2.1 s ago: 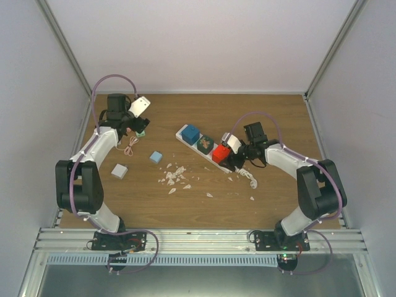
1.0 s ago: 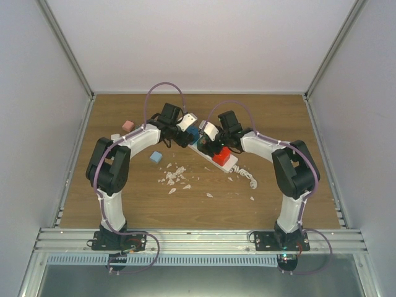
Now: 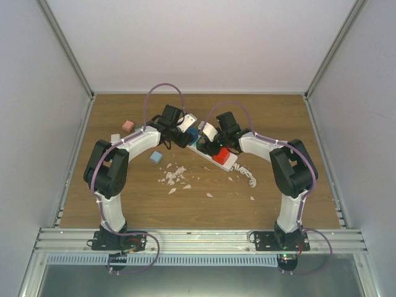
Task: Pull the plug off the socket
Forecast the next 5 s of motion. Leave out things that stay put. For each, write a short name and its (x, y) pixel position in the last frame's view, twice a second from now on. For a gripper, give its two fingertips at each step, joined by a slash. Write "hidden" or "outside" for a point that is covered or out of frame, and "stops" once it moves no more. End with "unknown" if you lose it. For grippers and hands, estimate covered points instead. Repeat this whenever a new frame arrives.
blue cube plug: (190, 135) (189, 134) (188, 127) (175, 115) (159, 109) (155, 116) (148, 115) stops
robot's left gripper: (183, 132)/(192, 139) (182, 131)/(191, 139) (178, 128)/(188, 136) (162, 110)/(172, 116) (153, 109)/(160, 111) (147, 118)/(154, 116) (133, 111)/(146, 111) (156, 114)/(170, 122) (187, 133)/(199, 147) (196, 137)/(209, 151) (199, 137)/(209, 146)
robot's right gripper: (200, 149)/(206, 138) (198, 149)/(205, 138) (198, 149)/(205, 138) (198, 148)/(205, 138) (198, 148)/(205, 138) (198, 148)/(205, 138) (198, 148)/(205, 138) (197, 145)/(207, 128) (214, 159)/(224, 141) (217, 161)/(226, 146) (215, 157)/(221, 147)

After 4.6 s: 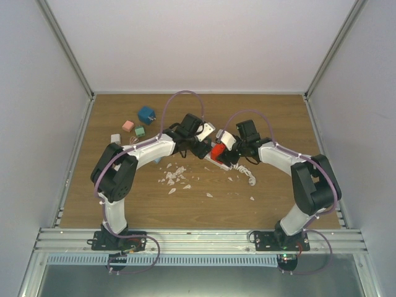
dark green cube plug: (203, 144) (202, 143) (199, 142) (200, 137) (191, 130) (165, 127) (162, 132) (157, 131) hidden (152, 128) (152, 128)
robot's left gripper: (197, 137)/(210, 150) (198, 137)/(209, 146) (195, 137)/(205, 145) (194, 137)/(204, 145) (183, 122)/(193, 129) (156, 122)/(164, 123) (156, 128)/(163, 127) (148, 115)/(162, 118) (188, 133)/(201, 146) (209, 144)/(222, 160) (213, 144)/(224, 156)
robot's right gripper: (216, 159)/(224, 145) (215, 157)/(221, 147) (213, 157)/(219, 146) (211, 156)/(218, 146) (212, 155)/(218, 144) (219, 153)/(226, 143) (220, 154)/(227, 144) (218, 154)/(226, 144) (213, 157)/(225, 141) (223, 161)/(235, 146) (223, 164)/(235, 150)

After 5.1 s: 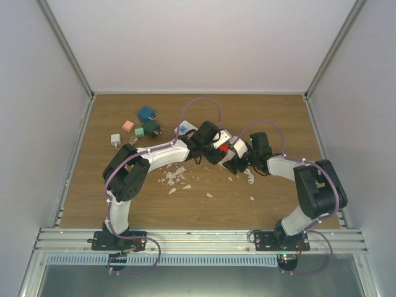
red cube plug: (220, 149) (216, 148) (214, 147) (213, 147) (205, 144) (188, 146) (181, 157) (177, 159) (173, 155) stops
white power strip: (204, 144) (201, 142) (200, 141) (199, 141) (199, 141) (199, 141) (199, 141) (199, 141) (199, 141) (206, 141) (232, 145)
robot's left gripper: (214, 144)/(224, 155) (210, 144)/(219, 154) (210, 144)/(219, 154) (207, 143)/(216, 152) (206, 141)/(215, 152) (175, 138)/(183, 144) (178, 157)/(183, 160) (169, 154)/(179, 157) (162, 144)/(174, 150) (153, 128)/(168, 139) (150, 124)/(166, 135)
robot's right gripper: (223, 164)/(235, 150) (220, 164)/(230, 152) (219, 164)/(229, 152) (218, 164)/(227, 151) (218, 163)/(227, 151) (218, 163)/(228, 151) (220, 163)/(233, 148) (217, 151)/(230, 135) (198, 147)/(210, 131) (201, 148)/(212, 136) (242, 150)/(256, 143)

